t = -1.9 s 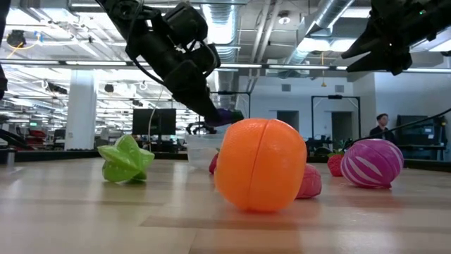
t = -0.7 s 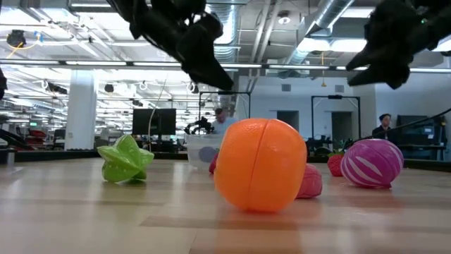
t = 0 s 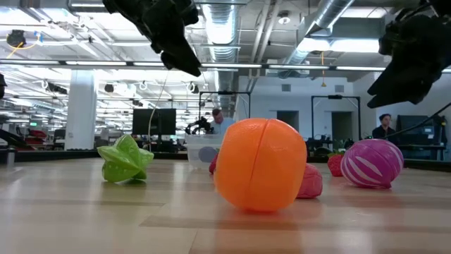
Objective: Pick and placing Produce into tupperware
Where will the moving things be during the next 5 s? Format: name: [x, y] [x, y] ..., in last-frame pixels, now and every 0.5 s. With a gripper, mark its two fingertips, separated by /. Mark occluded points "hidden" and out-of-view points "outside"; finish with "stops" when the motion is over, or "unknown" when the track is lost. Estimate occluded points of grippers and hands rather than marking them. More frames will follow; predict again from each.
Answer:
robot's right gripper: [369, 93]/[370, 106] [388, 113]/[385, 124] [390, 130]/[384, 137] [387, 152]/[383, 156] [378, 153]/[376, 157] [375, 154]/[374, 158] [376, 157]/[373, 161] [367, 156]/[366, 159] [368, 156]/[366, 160] [367, 170]/[366, 173] [366, 171]/[366, 173]

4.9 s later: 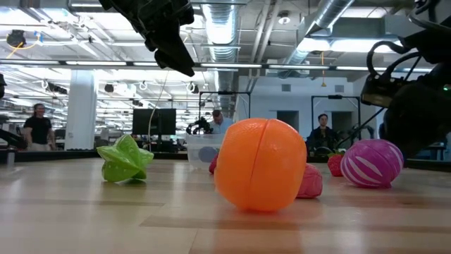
small pink toy fruit: hidden hidden hidden hidden [330, 86] [310, 71] hidden hidden hidden hidden hidden
robot's right gripper: [366, 170]/[366, 173] [366, 170]/[366, 173] [362, 160]/[362, 164] [357, 124]/[357, 132] [324, 83]/[324, 91] [304, 68]/[306, 76] [278, 91]/[280, 98] [250, 110]/[252, 117] [246, 122]/[250, 128] [246, 120]/[251, 131] [282, 104]/[282, 114]

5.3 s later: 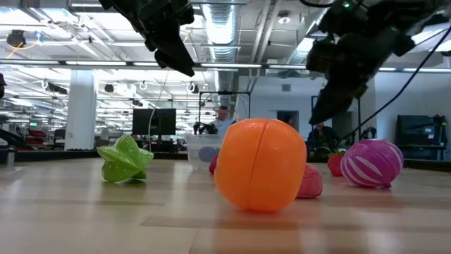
red toy strawberry: [338, 164] [338, 164] [338, 164] [338, 164] [338, 165] [339, 165] [339, 165] [339, 165] [338, 165] [334, 156] [324, 132]
robot's right gripper: [314, 112]/[311, 124] [328, 117]/[324, 125] [332, 136]/[325, 141] [339, 144]/[327, 144] [341, 153]/[327, 153] [346, 174]/[332, 173] [341, 172]/[332, 172] [341, 172]/[333, 173] [342, 172]/[332, 173] [341, 172]/[333, 173] [335, 161]/[329, 164]

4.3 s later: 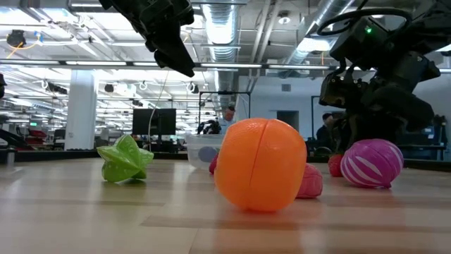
red toy strawberry: [338, 165] [328, 141] [319, 118] [309, 94] [287, 100] [265, 105] [248, 110] hidden hidden hidden hidden
robot's left gripper: [193, 75]/[193, 68] [193, 75]/[193, 68] [193, 75]/[193, 68] [193, 75]/[193, 68] [194, 75]/[193, 68] [194, 74]/[194, 67] [194, 74]/[194, 67] [194, 74]/[194, 67] [194, 73]/[192, 63] [183, 67]/[180, 54] [168, 57]/[154, 41]
robot's right gripper: [341, 172]/[333, 173] [340, 170]/[333, 172] [318, 131]/[315, 137] [304, 92]/[304, 101] [284, 84]/[285, 93] [258, 94]/[261, 102] [244, 115]/[248, 122] [253, 125]/[258, 131] [262, 96]/[263, 103] [302, 80]/[303, 86] [319, 59]/[319, 68]

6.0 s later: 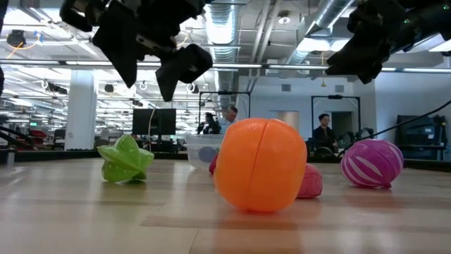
green toy starfruit: [125, 159] [125, 159] [125, 159] [123, 160] [118, 161] [116, 161] [133, 159] [169, 142] [211, 116] [239, 106] [245, 119]
robot's left gripper: [167, 100]/[135, 87] [165, 126]/[132, 113] [154, 145]/[118, 130] [153, 158]/[117, 145] [148, 162]/[112, 148] [145, 161]/[113, 149] [147, 159]/[127, 150] [197, 127]/[184, 119] [244, 91]/[237, 86] [247, 100]/[243, 97] [251, 116]/[248, 113]
robot's right gripper: [328, 62]/[327, 73] [330, 65]/[329, 75] [333, 70]/[332, 79] stops

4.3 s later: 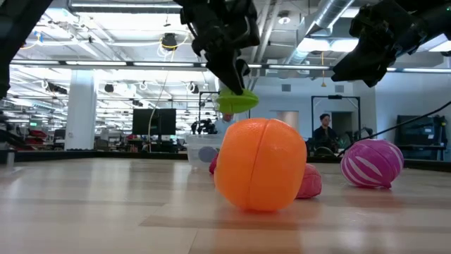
green toy starfruit: [236, 100] [243, 115] [246, 119] [247, 119] hidden hidden hidden hidden hidden hidden hidden
robot's left gripper: [243, 98]/[239, 94] [250, 115]/[246, 112] [252, 116]/[249, 113] [253, 116]/[249, 113] [249, 123]/[245, 121] [249, 130]/[245, 128] [248, 132]/[243, 129] [241, 75]/[238, 68] [214, 31]/[209, 20] [184, 32]/[179, 22] [164, 40]/[162, 31]
robot's right gripper: [334, 70]/[332, 79] [333, 70]/[332, 79] [332, 69]/[331, 78] [332, 69]/[331, 78] [332, 69]/[331, 78] [333, 70]/[332, 79] [333, 70]/[332, 79] [333, 70]/[332, 79] [337, 63]/[335, 75] [356, 56]/[350, 73] [381, 75]/[372, 95]

